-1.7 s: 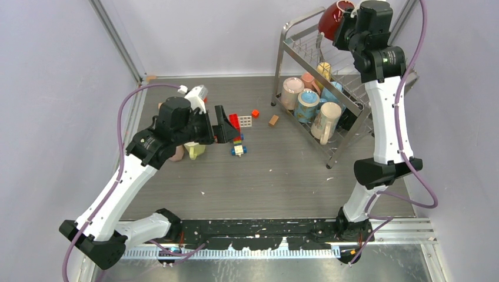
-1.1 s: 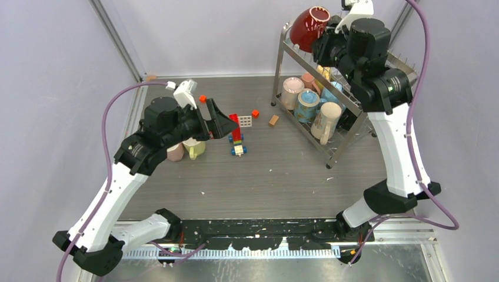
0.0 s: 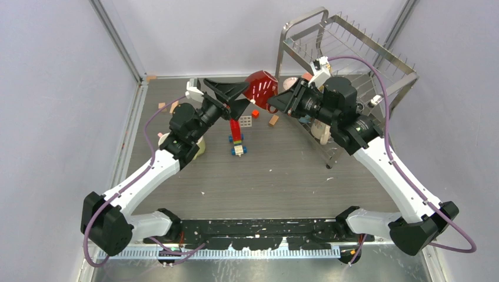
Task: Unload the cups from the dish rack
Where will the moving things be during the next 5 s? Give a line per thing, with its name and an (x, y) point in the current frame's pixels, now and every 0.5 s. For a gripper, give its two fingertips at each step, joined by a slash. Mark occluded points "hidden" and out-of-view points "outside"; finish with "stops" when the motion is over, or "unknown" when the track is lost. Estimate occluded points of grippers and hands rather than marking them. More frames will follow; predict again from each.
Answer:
red mug with white interior: (261, 90) (260, 89) (260, 92) (257, 102) (252, 135) (233, 162) (219, 164) (215, 160) (218, 159) stops
robot's left gripper: (250, 98)/(248, 83) (253, 84)/(250, 79) (255, 78)/(254, 77) (260, 90)/(260, 89) (263, 130)/(265, 130) (249, 161)/(251, 162) (233, 164)/(234, 164) (228, 160)/(230, 160) (230, 160)/(231, 160) (227, 158)/(232, 160) (227, 154)/(235, 157)
robot's right gripper: (269, 101)/(273, 102) (268, 102)/(271, 103) (262, 101)/(273, 104) (283, 97)/(298, 96) (285, 102)/(302, 100) (285, 104)/(303, 102) (284, 106)/(303, 103) (285, 109)/(304, 107) stops

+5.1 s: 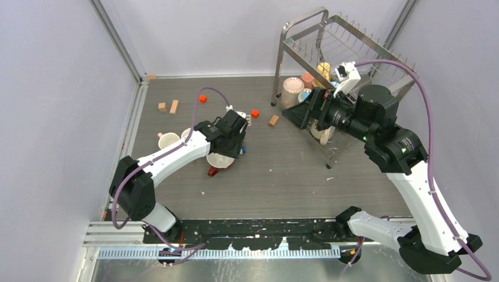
robot's left gripper: (227, 152)/(236, 155) (231, 147)/(243, 150) (241, 144)/(259, 149) (272, 136)/(290, 141) (306, 133)/(325, 139) (316, 133)/(332, 139) (319, 133)/(329, 137) (320, 136)/(327, 138) (321, 137)/(325, 138) stops
robot's right gripper: (284, 112)/(304, 109) (284, 112)/(304, 109) (285, 111)/(304, 109) (289, 109)/(309, 108) (309, 104)/(329, 103) (312, 109)/(332, 107) (313, 111)/(334, 109) stops

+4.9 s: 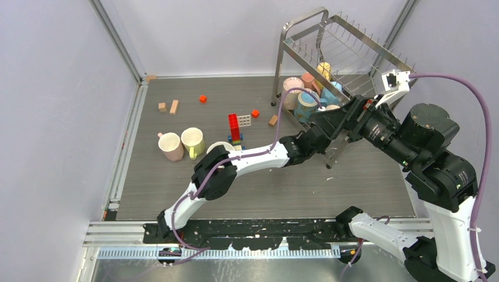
tall cream patterned mug: (327, 124) (324, 125) (316, 125) (303, 124) (282, 119) (247, 109) (229, 95) (232, 98) (232, 98) (232, 100) (234, 104)
robot's left gripper: (323, 139)/(327, 141) (321, 138)/(325, 140) (319, 135)/(323, 136) (308, 133)/(312, 134) (283, 121)/(287, 121) (250, 108)/(253, 106) (228, 91)/(230, 89) (231, 93)/(233, 90) (232, 93)/(233, 89) (231, 90)/(231, 86) (231, 91)/(234, 78)
robot's right gripper: (310, 113)/(331, 112) (310, 113)/(331, 111) (309, 113)/(329, 111) (306, 112)/(327, 111) (295, 111)/(318, 110) (261, 126)/(286, 118) (238, 138)/(261, 123) (232, 122)/(256, 109) (232, 113)/(256, 102) (244, 105)/(248, 103) (248, 105)/(252, 103)

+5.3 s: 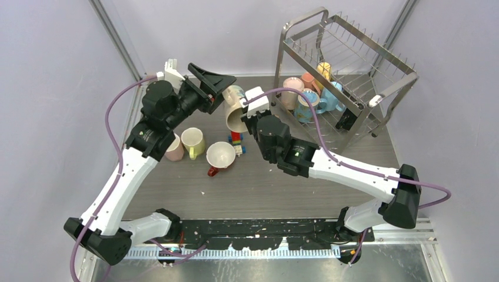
tall cream patterned mug: (236, 109) (247, 115) (261, 126) (255, 150) (252, 160) (251, 157) (247, 150) (242, 136) stops
toy brick car with red top: (236, 135) (236, 135) (236, 135) (236, 135) (236, 135) (236, 135) (234, 132) (229, 121) stops
small white lattice piece: hidden hidden (245, 121) (245, 121) (245, 121) (245, 121) (242, 119) (237, 107) stops
robot's left gripper: (227, 92)/(234, 77) (222, 94)/(232, 81) (209, 106)/(224, 98) (198, 121)/(216, 118) (196, 129)/(215, 127) (195, 133)/(214, 131) (197, 134)/(215, 132) (198, 135)/(217, 132) (199, 137)/(217, 133) (201, 138)/(219, 134) (203, 139)/(222, 135)
robot's right gripper: (250, 107)/(254, 106) (261, 113)/(265, 112) (273, 126)/(277, 124) (266, 155)/(270, 153) (263, 162)/(267, 161) (262, 159)/(266, 159) (258, 150)/(262, 149) (252, 135)/(255, 134) (252, 133)/(255, 133) (252, 134)/(255, 133) (247, 134)/(261, 132)

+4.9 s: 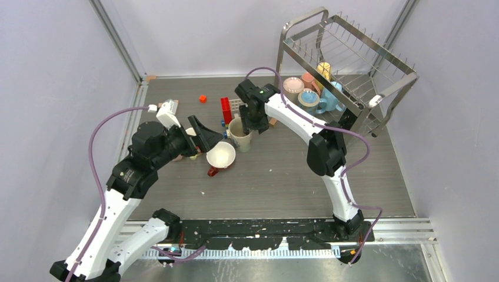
robot's left gripper: (203, 139)/(221, 134) (205, 137)/(223, 133) (207, 135)/(225, 132) (218, 135)/(237, 134) (256, 133)/(278, 136) (283, 115)/(305, 120) (295, 103)/(317, 110) (297, 101)/(318, 108) (298, 100)/(319, 106) (299, 101)/(318, 106) (300, 105)/(318, 112)
robot's right gripper: (249, 135)/(260, 133) (245, 128)/(262, 124) (237, 109)/(262, 105) (258, 90)/(286, 88) (305, 87)/(331, 87) (327, 89)/(352, 90) (323, 92)/(349, 93) (325, 95)/(351, 94) (326, 98)/(352, 96) (323, 99)/(350, 97) (319, 100)/(347, 98)

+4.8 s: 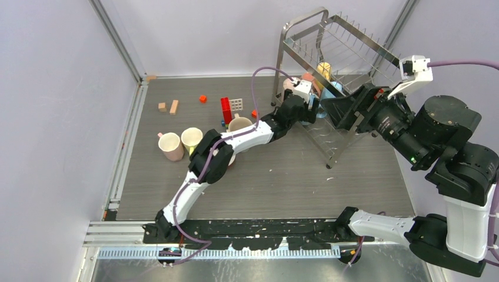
blue patterned mug: (307, 105) (309, 108) (310, 111) (311, 113) (312, 114) (314, 115) (314, 115) (314, 115) (313, 115) (308, 115) (299, 115)
robot's left gripper: (299, 104)/(317, 110) (301, 106)/(319, 112) (303, 106)/(321, 114) (304, 107)/(322, 114) (307, 109)/(324, 117) (308, 107)/(327, 116) (308, 106)/(328, 114) (310, 105)/(326, 112) (309, 106)/(326, 114) (310, 102)/(327, 110) (298, 106)/(316, 113)
robot's right gripper: (320, 99)/(347, 98) (319, 101)/(346, 99) (319, 101)/(347, 99) (317, 103)/(345, 101) (316, 103)/(344, 101) (315, 104)/(343, 101) (315, 104)/(343, 102) (315, 104)/(343, 102) (314, 104)/(342, 101) (314, 104)/(342, 101) (309, 106)/(337, 103)

